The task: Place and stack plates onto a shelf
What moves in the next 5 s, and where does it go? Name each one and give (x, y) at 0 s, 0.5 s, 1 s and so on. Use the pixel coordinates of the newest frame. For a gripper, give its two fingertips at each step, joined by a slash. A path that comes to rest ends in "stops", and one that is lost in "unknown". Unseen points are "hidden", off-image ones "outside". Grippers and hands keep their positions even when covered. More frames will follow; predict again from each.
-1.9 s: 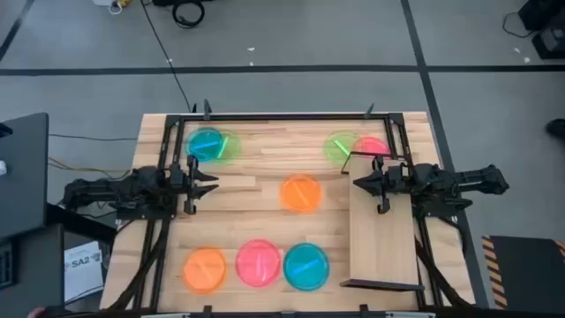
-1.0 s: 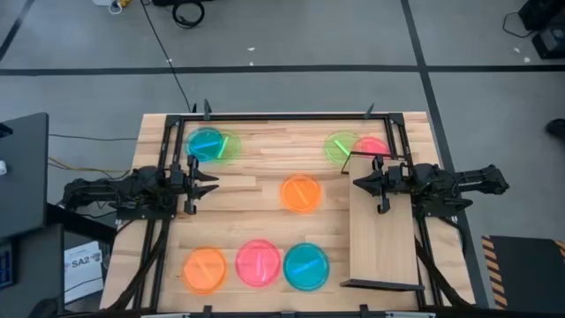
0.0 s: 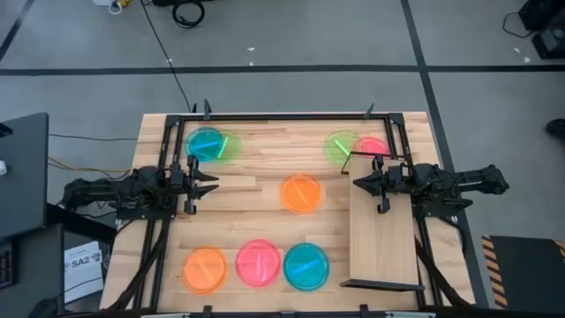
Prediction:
robot's right gripper: (353, 181)/(353, 181) (353, 181)/(353, 181) (366, 169)/(365, 159) (383, 133)/(388, 122) (426, 91)/(436, 89) (399, 108)/(410, 104) (368, 101)/(381, 98) (355, 94)/(366, 93) (359, 119)/(370, 118) (361, 141)/(373, 141) (358, 145)/(369, 145)

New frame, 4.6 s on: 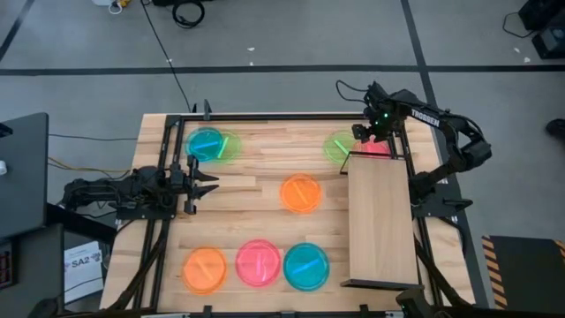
translucent green plate: (343, 148) (343, 148) (343, 148) (343, 148) (342, 148) (341, 149) (341, 152) (341, 150) (343, 146) (347, 129) (350, 115)
robot's right gripper: (361, 143)/(373, 143) (357, 145)/(369, 145) (356, 147)/(368, 146) (357, 147)/(367, 146) (359, 154)/(366, 153) (357, 152)/(362, 152) (359, 152)/(360, 152) (359, 152)/(360, 152) (360, 143)/(360, 143) (366, 128)/(366, 128) (368, 118)/(368, 118)

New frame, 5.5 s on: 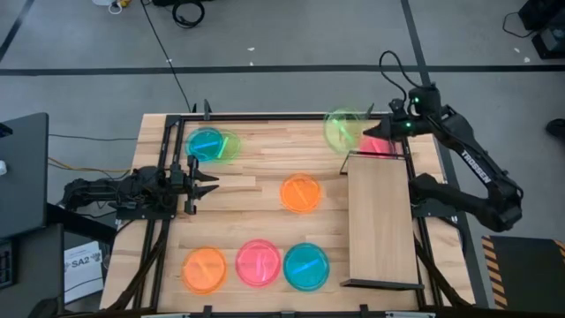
translucent green plate: (347, 130) (353, 155) (352, 181) (366, 199) (373, 197) (378, 189) (377, 186) stops
robot's right gripper: (363, 134)/(363, 134) (371, 160)/(371, 160) (371, 181)/(371, 181) (387, 198)/(387, 198) (396, 190)/(396, 190) (399, 186)/(400, 186) (399, 182)/(399, 182) (398, 181)/(401, 181) (395, 177)/(403, 177) (395, 179)/(404, 177) (397, 167)/(405, 165)

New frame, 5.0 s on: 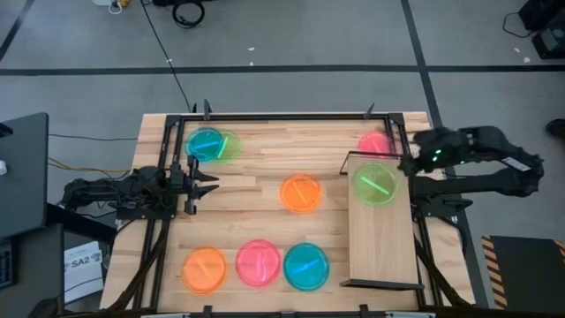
robot's right gripper: (397, 167)/(405, 165) (404, 123)/(412, 122) (399, 122)/(409, 122) (398, 123)/(408, 122) (394, 125)/(405, 124) (389, 135)/(399, 135) (389, 140)/(399, 140) (388, 149)/(398, 149) (389, 154)/(399, 155) stops

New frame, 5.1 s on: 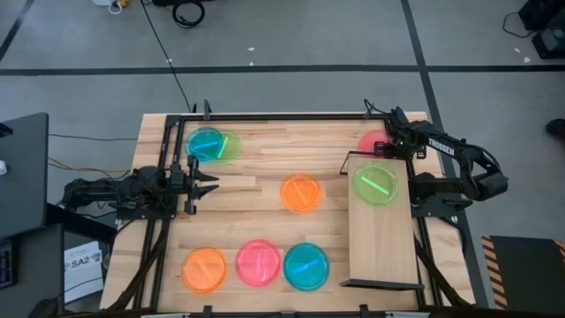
translucent pink plate: (377, 146) (375, 147) (373, 148) (372, 143) (370, 138) (371, 130) (374, 119) (379, 122) (367, 142) (336, 172) (342, 225)
robot's right gripper: (389, 157)/(398, 157) (388, 156)/(398, 156) (390, 156)/(394, 156) (392, 156)/(392, 156) (388, 145)/(388, 145) (389, 133)/(389, 133) (395, 119)/(395, 119) (399, 122)/(399, 122) (399, 142)/(399, 142) (353, 166)/(353, 166) (359, 215)/(359, 215)

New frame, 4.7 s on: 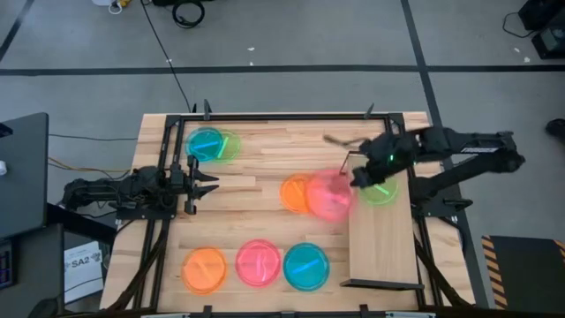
translucent pink plate: (331, 195) (350, 246) (368, 246) (382, 246) stops
robot's left gripper: (219, 179)/(219, 186) (219, 179)/(219, 186) (219, 180)/(219, 186) (219, 180)/(219, 186) (219, 180)/(219, 186) (219, 180)/(219, 186) (219, 180)/(219, 186) (219, 179)/(219, 186) (220, 171)/(221, 176) (223, 159)/(226, 164) (216, 156)/(220, 159)
robot's right gripper: (351, 186)/(351, 186) (368, 229)/(368, 229) (393, 227)/(394, 227) (399, 227)/(399, 227) (399, 227)/(400, 226) (404, 226)/(408, 223) (405, 227)/(411, 222) (397, 219)/(402, 214) (375, 181)/(381, 178) (356, 163)/(361, 159) (345, 158)/(349, 153)

